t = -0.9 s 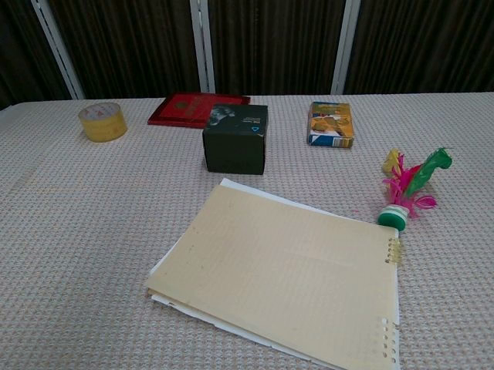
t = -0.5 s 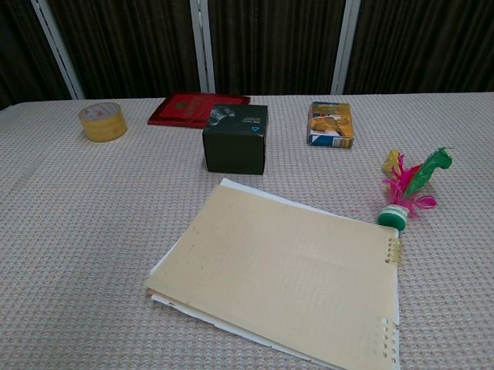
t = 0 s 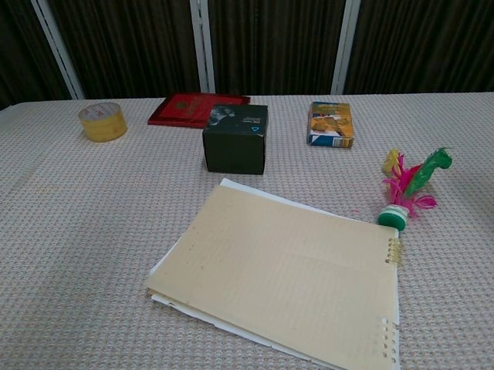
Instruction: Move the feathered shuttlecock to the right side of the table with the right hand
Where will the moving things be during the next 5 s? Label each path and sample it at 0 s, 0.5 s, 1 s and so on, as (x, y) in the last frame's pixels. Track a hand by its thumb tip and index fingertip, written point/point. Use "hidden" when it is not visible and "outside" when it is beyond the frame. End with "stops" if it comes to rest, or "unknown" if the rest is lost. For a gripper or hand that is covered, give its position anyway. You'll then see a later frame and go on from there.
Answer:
feathered shuttlecock: (406, 189) (406, 189) (399, 193) (397, 194) (398, 193) (399, 193) (401, 195) (410, 193) (454, 182) (464, 153) (482, 142)
right robot hand: outside (492, 170)/(461, 133) (470, 184)/(433, 145) (449, 185)/(406, 146) (433, 178)/(393, 145) (428, 187)/(396, 161) (418, 194)/(404, 173) (425, 176)/(427, 166) (482, 145)/(482, 137) (492, 111)/(492, 104) outside

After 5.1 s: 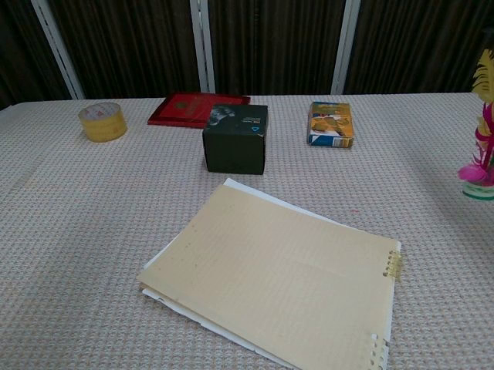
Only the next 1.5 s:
feathered shuttlecock: (486, 140) (473, 182) (485, 183) (490, 189)

